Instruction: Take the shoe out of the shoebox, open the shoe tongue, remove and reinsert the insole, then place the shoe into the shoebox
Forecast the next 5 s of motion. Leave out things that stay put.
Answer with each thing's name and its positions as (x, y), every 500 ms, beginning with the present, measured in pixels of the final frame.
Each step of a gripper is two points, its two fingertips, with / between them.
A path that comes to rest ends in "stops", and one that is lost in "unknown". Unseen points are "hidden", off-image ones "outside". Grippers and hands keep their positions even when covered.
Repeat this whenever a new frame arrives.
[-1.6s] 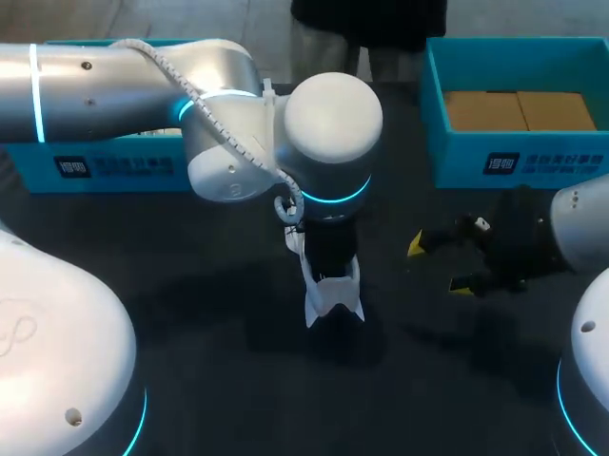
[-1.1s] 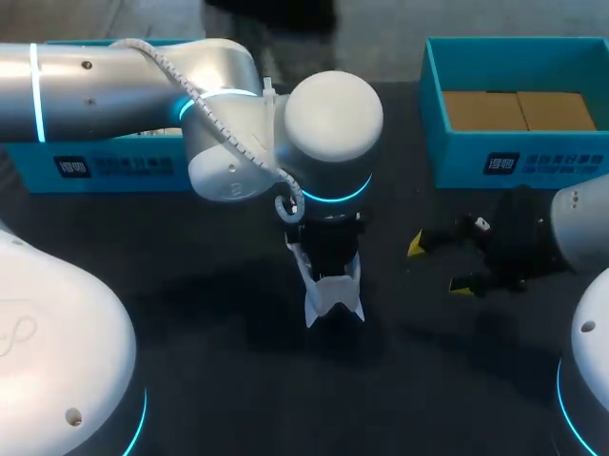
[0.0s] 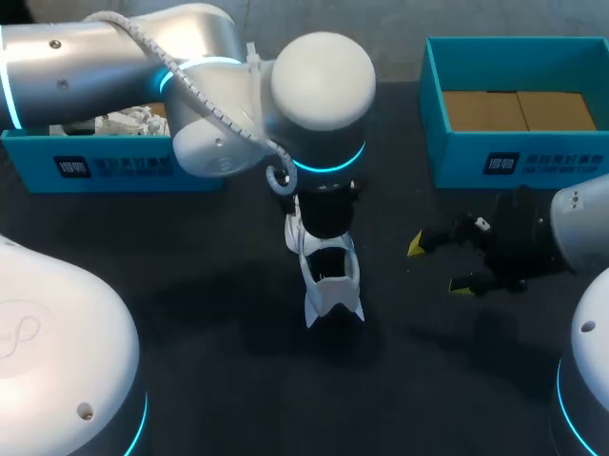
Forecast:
robot's left gripper: (342, 203)/(294, 211) (327, 199)/(310, 202) (324, 231)/(305, 234) (334, 238)/(315, 242) (344, 219)/(304, 243) (326, 202)/(296, 245) (326, 201)/(296, 245) (313, 203)/(292, 251) (311, 229)/(312, 284) (324, 263)/(331, 304) (339, 277)/(348, 312)

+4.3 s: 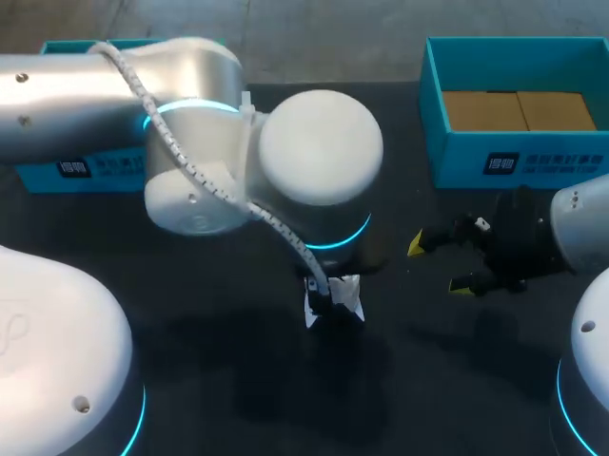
white and beige sneaker: (324, 263) (324, 263) (324, 263) (323, 262) (317, 256) (317, 239) (320, 210) (322, 179) (316, 168) (307, 165) (271, 145)
robot's left gripper: (315, 249)/(321, 303) (334, 268)/(342, 306) (338, 286)/(347, 321) (331, 294)/(339, 325) (335, 302)/(338, 315) (338, 300)/(340, 309) (346, 267)/(349, 276) (340, 234)/(342, 243) (336, 227)/(338, 237) (326, 224)/(328, 233) (288, 198)/(290, 206)

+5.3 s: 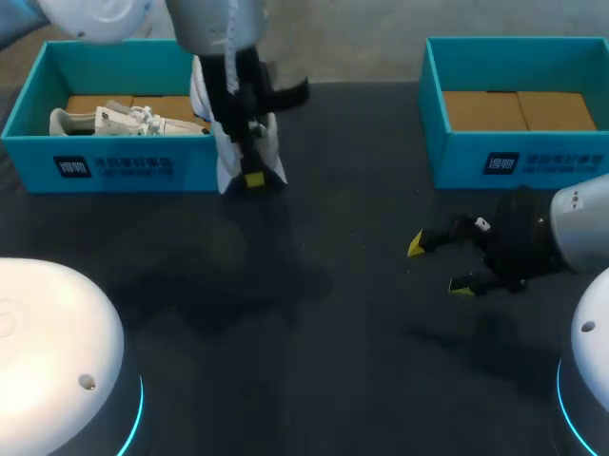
white and beige sneaker: (238, 125) (185, 109) (139, 94) (107, 80) (102, 75) (100, 74) (72, 57) (62, 35) (72, 31) (82, 30) (95, 30)
robot's left gripper: (255, 175)/(256, 182) (197, 150)/(198, 156) (149, 127)/(150, 132) (114, 105)/(115, 110) (114, 100)/(115, 105) (113, 101)/(114, 106) (79, 84)/(80, 89) (76, 64)/(78, 68) (63, 60)/(62, 64) (40, 57)/(34, 61) (26, 48)/(17, 50)

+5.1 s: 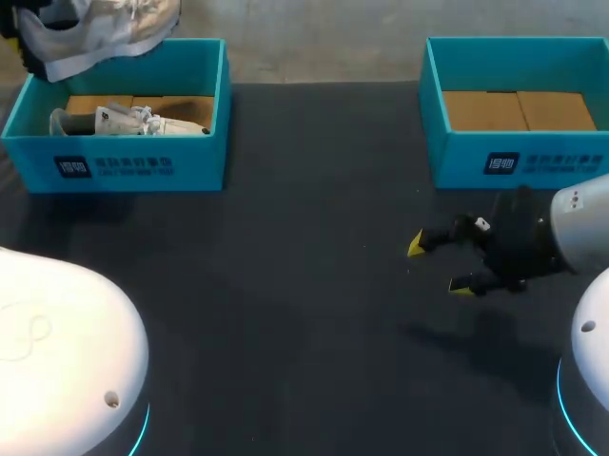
white and beige sneaker: (98, 30) (99, 32) (97, 32) (96, 43) (98, 45) (101, 45) (104, 49) (109, 57) (113, 65) (112, 50) (120, 45)
robot's left gripper: (25, 48)/(15, 49) (24, 51)/(14, 52) (16, 43)/(6, 43) (10, 42)/outside (14, 40)/(4, 38) (13, 39)/(3, 37) (28, 51)/(18, 49) (38, 64)/(29, 62) (40, 66)/(31, 65) (35, 48)/(26, 46) (43, 38)/(34, 37)

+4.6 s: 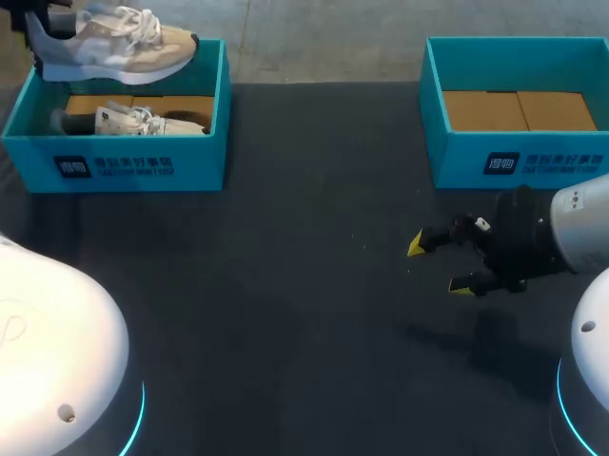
white and beige sneaker: (111, 46) (122, 45) (132, 45) (140, 51) (141, 55) (136, 53) (129, 53) (122, 52) (122, 63) (129, 76) (136, 86)
robot's left gripper: (36, 45)/(26, 43) (45, 37)/(36, 35) (59, 40)/(50, 38) (68, 50)/(59, 49) (71, 59)/(63, 57) (63, 42)/(54, 40) (51, 34)/(42, 33) (44, 41)/(35, 39) (50, 60)/(41, 58) (61, 76)/(53, 74) (70, 87)/(62, 85)

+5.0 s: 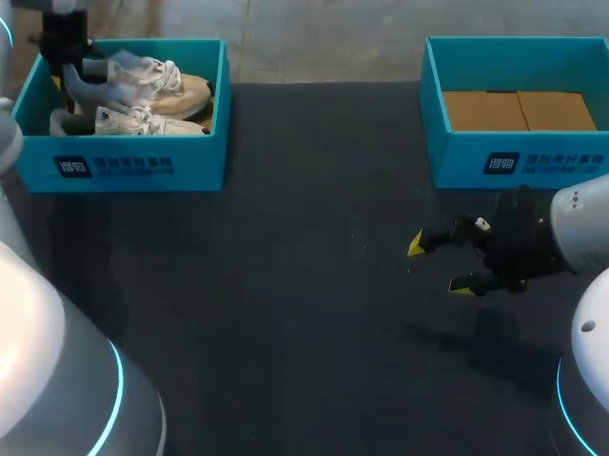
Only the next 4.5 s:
robot's left gripper: (70, 87)/(62, 85) (75, 97)/(68, 95) (81, 104)/(66, 101) (97, 96)/(56, 88) (91, 78)/(50, 72) (78, 59)/(35, 57) (76, 61)/(31, 58) (77, 69)/(32, 66) (71, 95)/(25, 92) (68, 110)/(27, 107)

